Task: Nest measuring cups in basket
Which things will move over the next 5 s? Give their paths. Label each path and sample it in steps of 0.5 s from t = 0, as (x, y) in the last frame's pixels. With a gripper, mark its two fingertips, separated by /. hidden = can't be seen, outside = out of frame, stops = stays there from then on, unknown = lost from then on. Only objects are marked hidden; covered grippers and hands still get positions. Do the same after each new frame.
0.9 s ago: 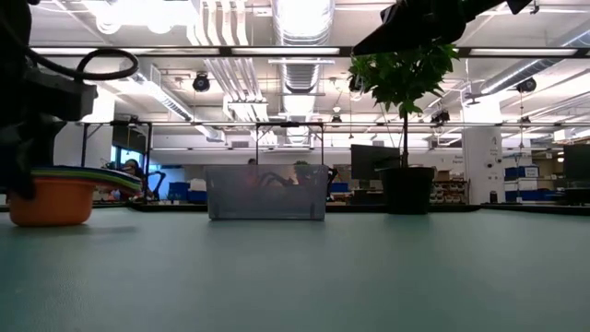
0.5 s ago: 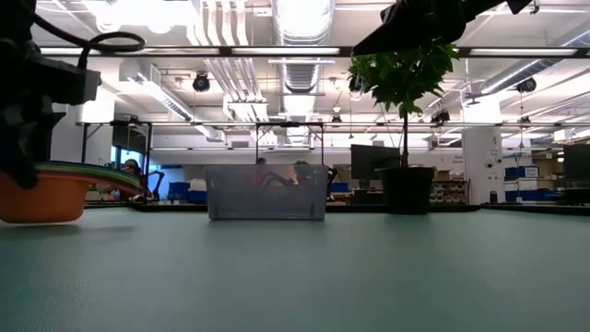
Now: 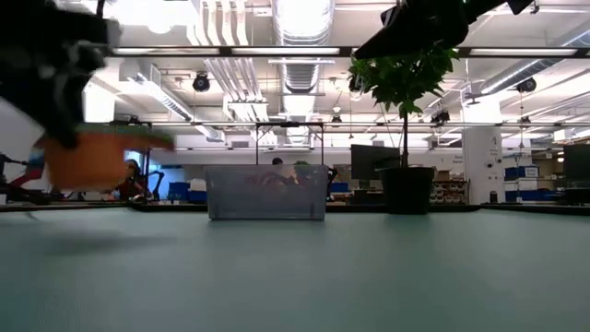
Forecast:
stack of colorful measuring cups: (96, 155) (234, 91) (268, 146) (264, 177) (263, 186) (261, 190) (260, 194) stops
robot's left gripper: (78, 144)/(71, 148) (214, 79)/(210, 82) (253, 138)/(250, 141) (250, 167)/(245, 170) (249, 174)/(245, 178) (251, 173)/(245, 178) (248, 174)/(241, 180) (250, 143)/(244, 146) (225, 73)/(222, 72) (167, 51)/(167, 51) (147, 56)/(147, 56)
robot's right gripper: (356, 54)/(356, 54) (357, 57)/(357, 57) (359, 59)/(359, 59) (359, 60)/(359, 60) (359, 60)/(359, 60) (359, 60)/(359, 60) (359, 60)/(359, 60) (362, 62)/(362, 62) (403, 66)/(403, 66) (431, 58)/(431, 58) (455, 51)/(455, 51)

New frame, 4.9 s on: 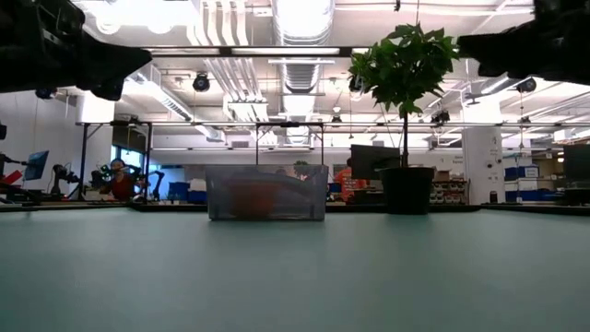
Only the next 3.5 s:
robot's right gripper: (452, 50)/(452, 50) (466, 57)/(466, 57) (466, 86)/(466, 86) stops

